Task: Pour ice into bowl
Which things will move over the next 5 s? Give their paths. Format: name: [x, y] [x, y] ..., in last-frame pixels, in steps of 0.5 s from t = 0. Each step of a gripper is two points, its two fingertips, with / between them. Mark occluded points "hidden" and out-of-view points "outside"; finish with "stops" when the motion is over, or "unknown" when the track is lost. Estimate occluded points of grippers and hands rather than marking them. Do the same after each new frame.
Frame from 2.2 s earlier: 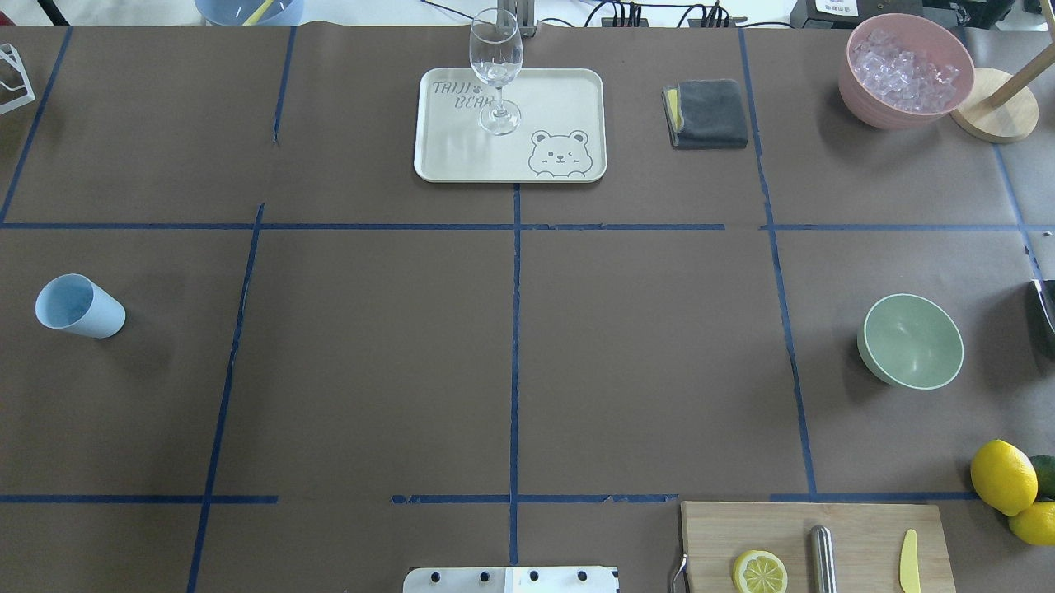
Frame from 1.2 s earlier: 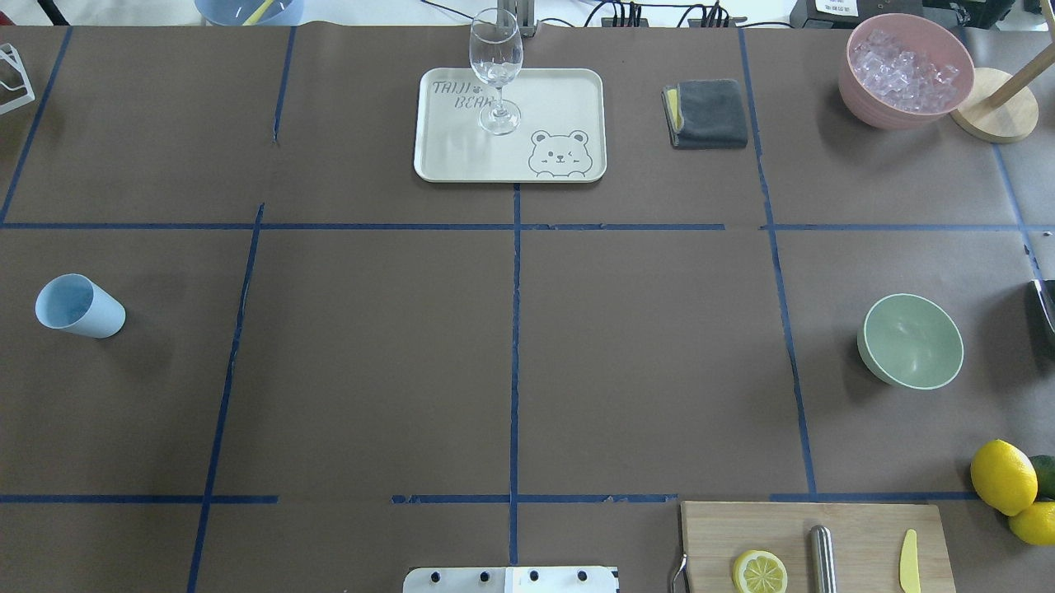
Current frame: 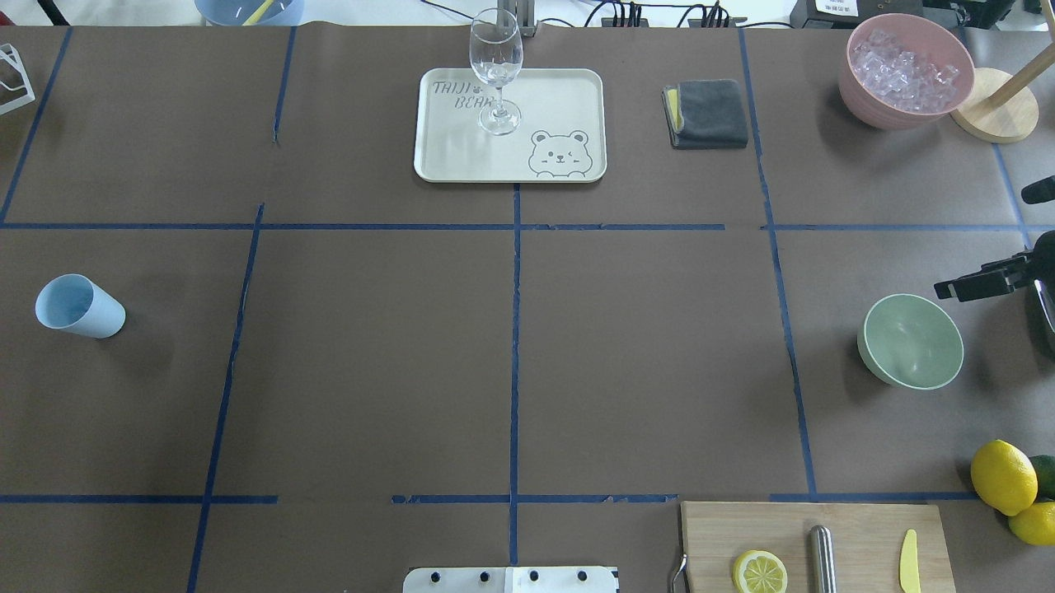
green bowl: [910, 341] [880, 326] [849, 312] [819, 297] [646, 268] [500, 276] [443, 302] [436, 307] stops
robot's right gripper: [936, 292]/[980, 274] [921, 333]/[951, 319] [924, 332]/[927, 331] [849, 290]/[851, 290] [682, 265]/[684, 264] [542, 278]/[545, 278] [486, 305]/[489, 305] [470, 303]/[494, 303] [502, 230]/[565, 228] [687, 149]/[748, 131] [953, 118]/[1007, 88]

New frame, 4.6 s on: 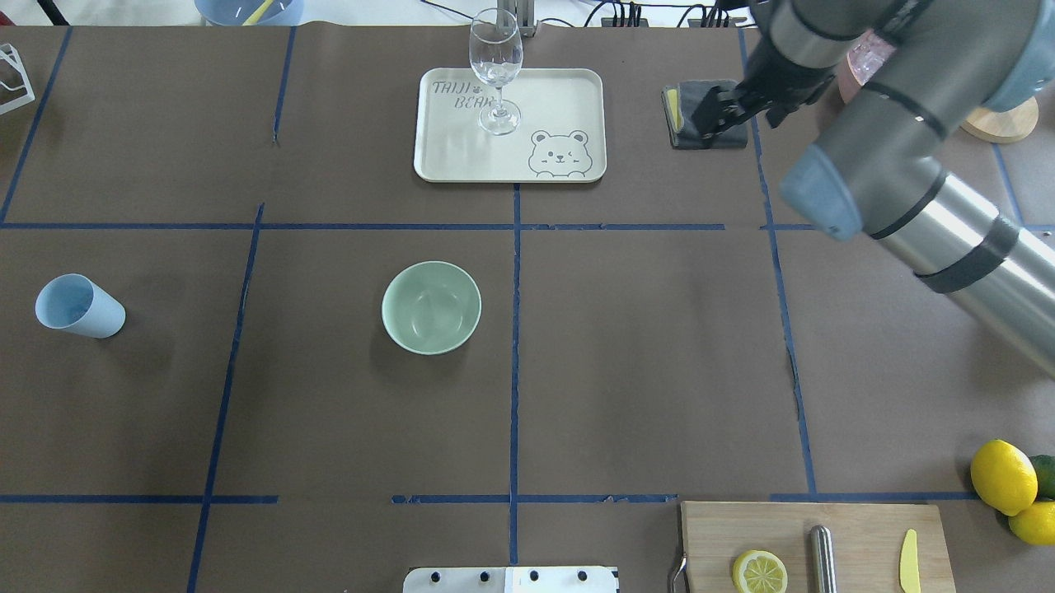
robot's left gripper: outside outside outside outside outside/[12, 248] outside/[52, 293] outside/[57, 315] [32, 323]/[97, 327] [50, 327]/[114, 331] [43, 312]/[107, 314] [47, 299]/[111, 299]
robot's right gripper: [712, 143]/[773, 123] [980, 119]/[1035, 90] outside outside stops

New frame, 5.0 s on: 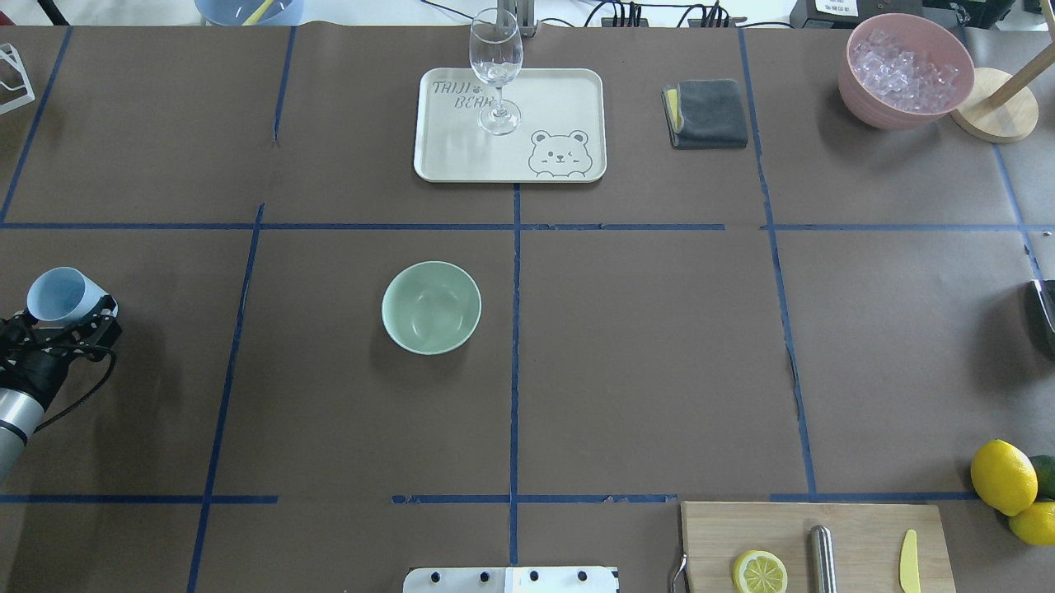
light blue cup: [71, 298] [72, 293] [75, 289] [83, 288] [113, 272] [172, 243] [239, 217] [321, 228] [372, 258] stops
small portion of ice cubes: hidden hidden hidden hidden hidden hidden [236, 224] [288, 217] hidden hidden hidden
robot's left gripper: [44, 299]/[108, 299] [63, 294]/[125, 293] [64, 289]/[121, 288] [89, 286]/[134, 287] [130, 244]/[178, 260] [197, 205]/[245, 230] [267, 194]/[309, 224] [330, 218]/[363, 249] [354, 232]/[378, 265] [358, 229]/[374, 263] [364, 222]/[368, 255]

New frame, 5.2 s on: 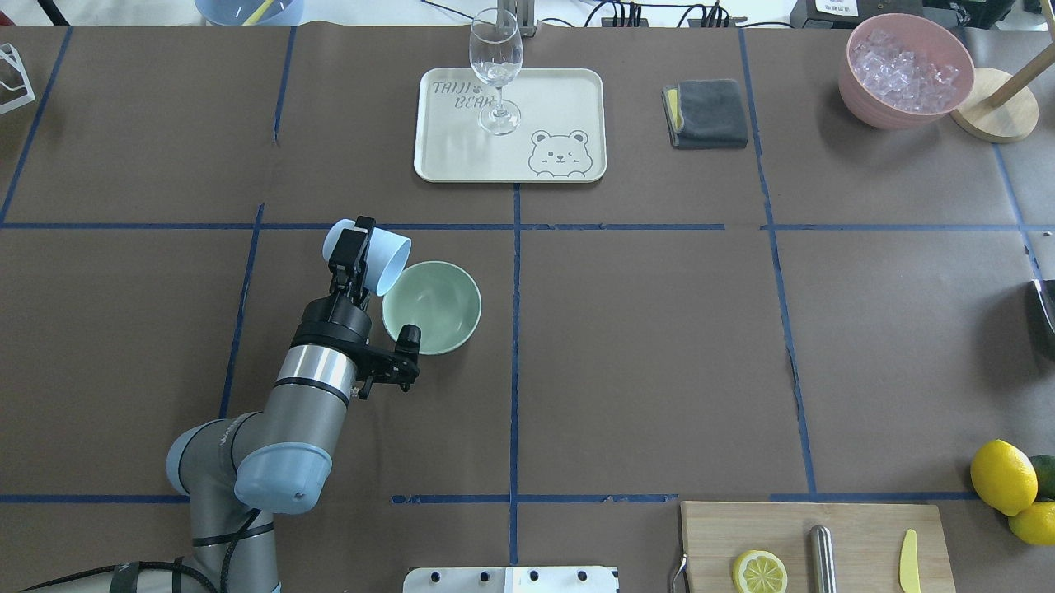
light blue cup: [368, 255] [369, 261] [375, 265] [376, 265] [376, 263] [383, 249] [394, 243] [392, 241] [370, 236] [237, 226] [108, 236]
robot's left gripper: [367, 224]/[367, 255] [370, 232]/[364, 261] [379, 236]/[368, 264] [383, 236]/[368, 262] [384, 235]/[369, 261] [382, 212]/[379, 242] [375, 208]/[408, 244] [391, 224]/[440, 247] [373, 225]/[418, 239] [240, 218]/[285, 228] [106, 233]/[151, 235]

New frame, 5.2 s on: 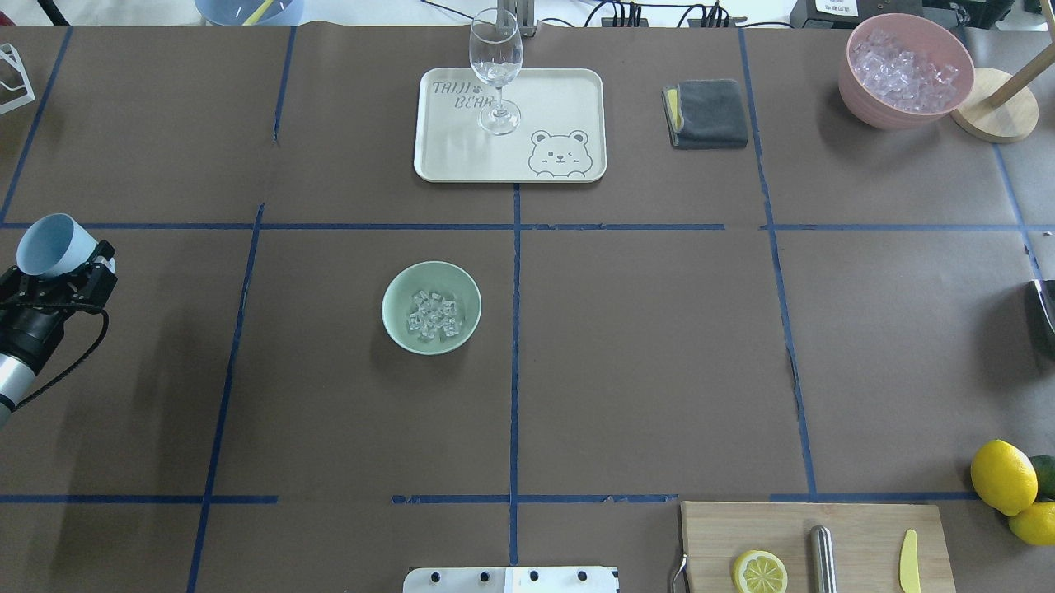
light blue cup: [59, 247] [35, 255] [54, 272] [66, 282] [79, 295] [81, 298] stops
robot's left gripper: [65, 245]/[109, 245] [29, 250]/[75, 249] [53, 268]/[98, 269] [74, 284]/[118, 286] [73, 290]/[124, 292] [50, 288]/[111, 291] [20, 268]/[83, 275] outside/[52, 234] outside outside outside
robot's right gripper: outside outside outside outside outside outside outside outside outside outside [1046, 152]/outside

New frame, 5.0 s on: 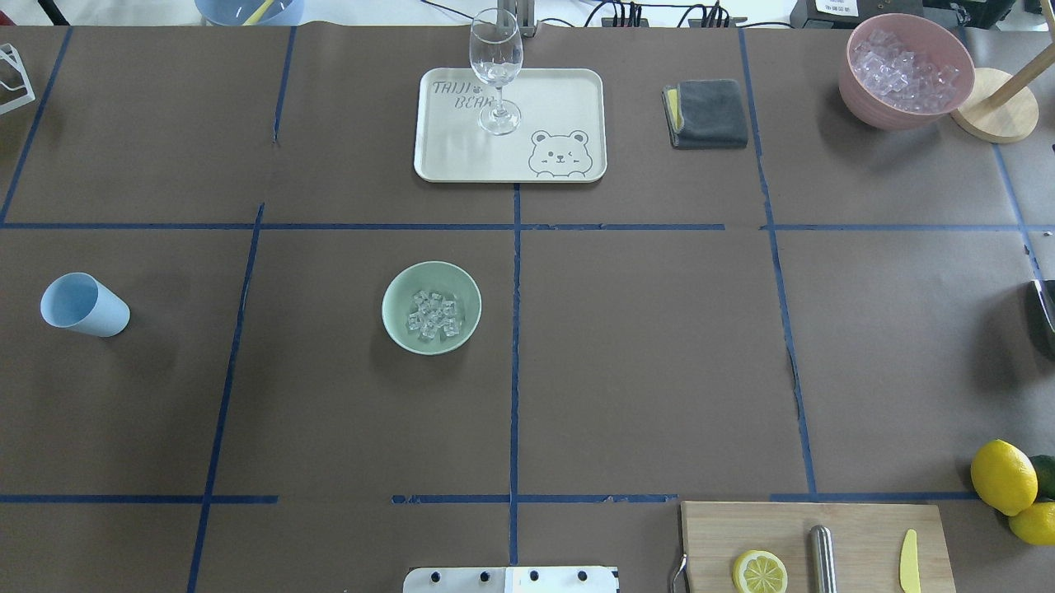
green bowl: [432, 306] [432, 306] [432, 306] [432, 306] [432, 306] [432, 306] [430, 306] [433, 298] [496, 272] [655, 225] [804, 241]
small portion of ice cubes: [433, 316] [433, 316] [433, 316] [433, 316] [433, 316] [433, 316] [432, 316] [438, 308] [496, 284] [645, 239] [788, 252]
robot's right gripper: [1053, 154]/outside [901, 133]/[953, 110] [720, 160]/[775, 146] [571, 225]/[636, 215] [467, 271]/[530, 264] [450, 298]/[502, 292] [462, 304]/[485, 302] [469, 301]/[472, 301] [530, 265]/[533, 265] [682, 199]/[685, 199] [838, 235]/[840, 235]

